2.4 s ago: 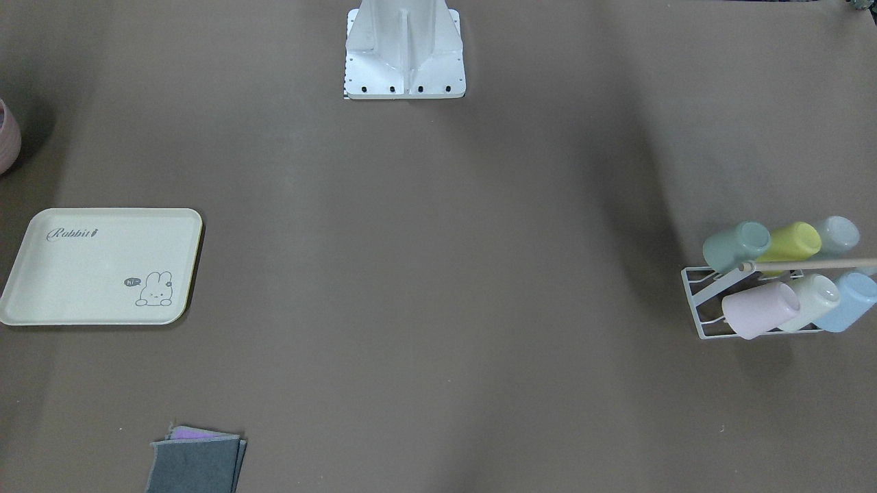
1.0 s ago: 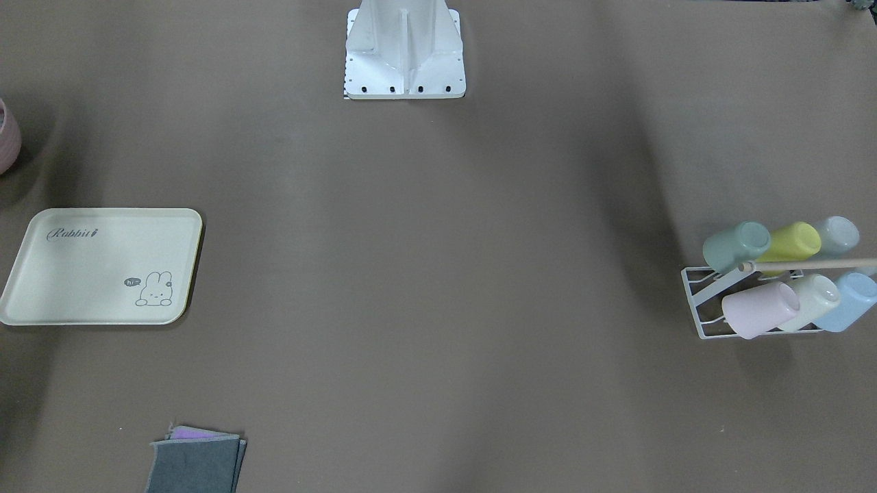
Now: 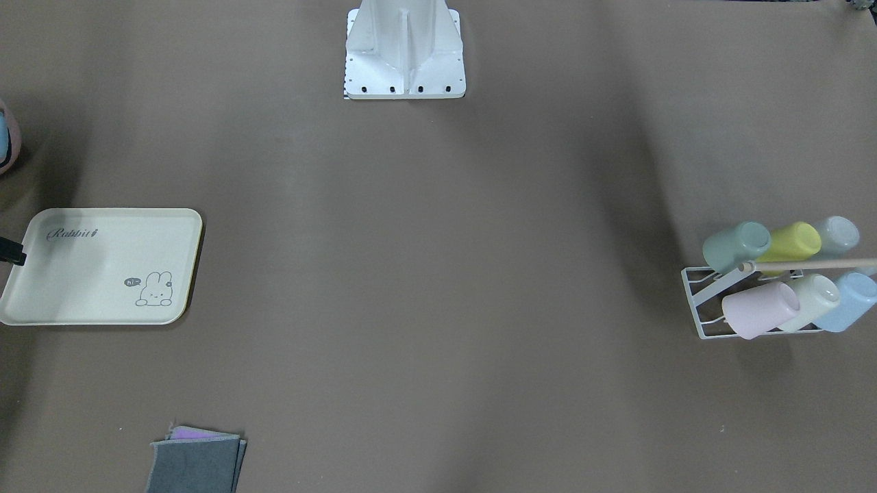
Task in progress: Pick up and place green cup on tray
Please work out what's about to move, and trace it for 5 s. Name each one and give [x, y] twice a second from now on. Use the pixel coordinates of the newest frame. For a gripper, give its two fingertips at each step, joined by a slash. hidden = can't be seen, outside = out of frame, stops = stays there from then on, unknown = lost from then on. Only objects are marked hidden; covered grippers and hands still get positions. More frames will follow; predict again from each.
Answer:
white rabbit tray: [104, 266] [104, 266] [104, 266] [102, 266] [98, 266] [95, 266] [100, 263] [105, 260] [110, 256] [164, 265] [230, 268]
robot's left gripper: outside outside outside outside outside outside/[865, 151] [852, 157]/[792, 141] [759, 134]/[696, 115] [684, 136]/[636, 114] [670, 174]/[646, 145] [688, 202]/[683, 174]
robot's right gripper: [27, 259]/outside [32, 260]/outside [36, 258]/[8, 257] [33, 257]/[12, 256] [28, 254]/[13, 253] [24, 253]/[17, 253] [24, 253]/[20, 253] [24, 242]/[21, 243] [24, 237]/[21, 237] [49, 246]/[47, 246] [153, 246]/[151, 247]

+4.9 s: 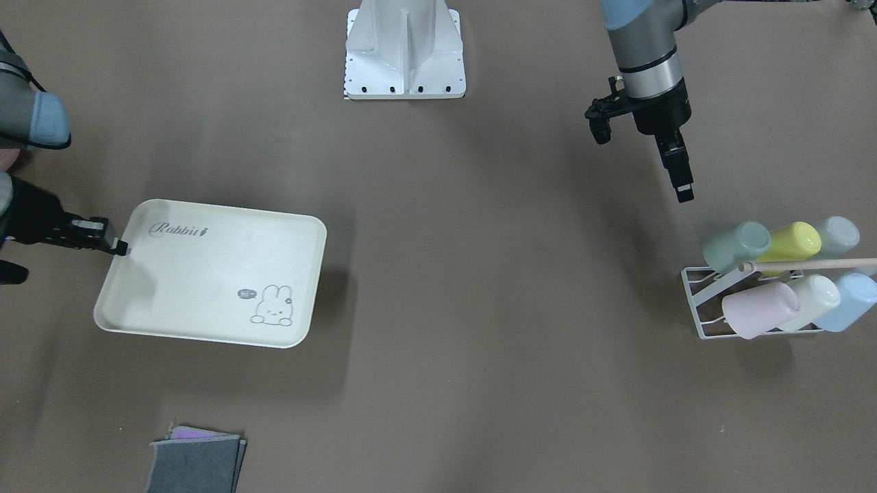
white rabbit tray: [212, 273] [307, 249] [398, 226] [425, 215] [443, 209] stops
robot's left gripper: [685, 198]/[676, 170] [684, 208]/[693, 185] [705, 207]/[725, 185] [707, 216]/[736, 193] [704, 221]/[736, 199] [703, 228]/[734, 206] [699, 232]/[733, 211] [698, 240]/[734, 219] [707, 249]/[742, 228] [714, 252]/[749, 230] [720, 254]/[747, 237]
robot's right gripper: [129, 248]/[127, 248] [246, 231]/[244, 232] [317, 212]/[315, 212] [352, 198]/[350, 198] [366, 195]/[364, 195] [366, 198]/[356, 200] [336, 219]/[294, 229] [229, 251]/[180, 266] [101, 257]/[45, 271] [34, 237]/outside outside

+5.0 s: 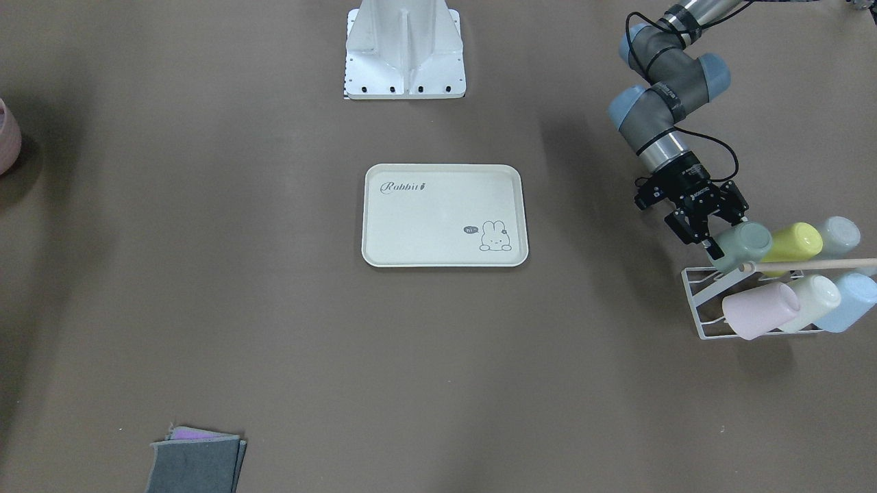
green cup: [740, 246] [743, 248] [754, 240] [782, 209] [734, 200] [679, 192] [608, 185] [521, 182] [464, 190] [454, 195] [444, 200]
robot's left gripper: [720, 255]/[747, 238] [722, 259]/[750, 244] [728, 250]/[758, 236] [754, 216]/[786, 206] [758, 175]/[779, 180] [703, 181]/[688, 190] [619, 186]/[591, 179] [531, 190]/[506, 170] [474, 205]/[453, 178] [447, 213]/[429, 184] [444, 213]/[428, 183]

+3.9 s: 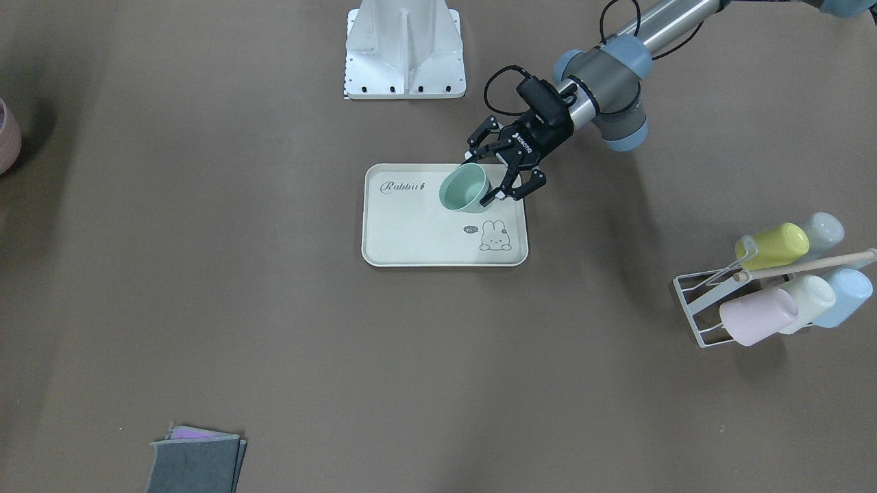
green cup: [466, 189] [456, 194] [445, 200] [435, 205] [433, 208] stops
robot's left gripper: [482, 201]/[460, 174] [449, 214]/[431, 185] [444, 211]/[427, 182] [447, 218]/[431, 189] [445, 220]/[428, 190] [451, 220]/[431, 187] [466, 213]/[442, 173] [498, 170]/[472, 126] [594, 188]/[544, 151] [795, 244]/[723, 227] outside

